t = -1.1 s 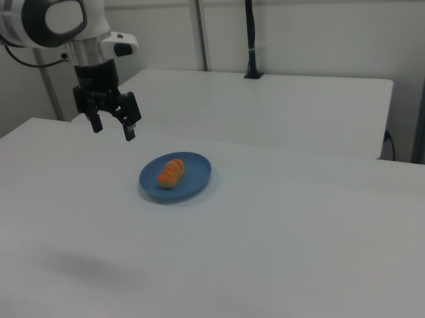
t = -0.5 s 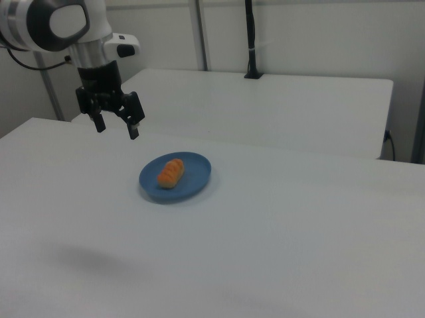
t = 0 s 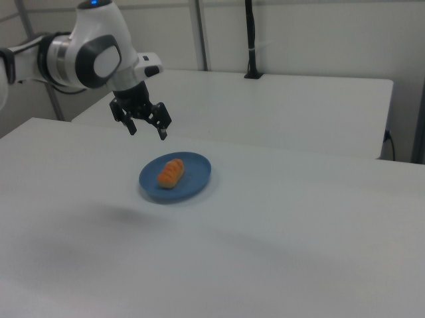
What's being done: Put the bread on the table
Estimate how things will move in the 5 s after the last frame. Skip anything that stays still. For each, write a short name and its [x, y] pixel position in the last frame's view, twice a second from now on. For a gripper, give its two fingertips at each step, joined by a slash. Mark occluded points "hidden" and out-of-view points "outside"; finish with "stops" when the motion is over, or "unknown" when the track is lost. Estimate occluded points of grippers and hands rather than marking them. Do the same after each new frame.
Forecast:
golden bread roll: [171, 174] [171, 174] [171, 174] [169, 169] [165, 158] [107, 167] [48, 184] [16, 212] [15, 217] [15, 222] [15, 222]
gripper: [164, 138]/[136, 134] [169, 156]/[143, 154] [178, 173]/[153, 171] [178, 175]/[161, 173] [172, 161]/[164, 160] [112, 158]/[104, 157] [46, 188]/[37, 188] [19, 214]/[8, 215] [21, 217]/outside [48, 176]/[23, 177] [118, 145]/[90, 144]

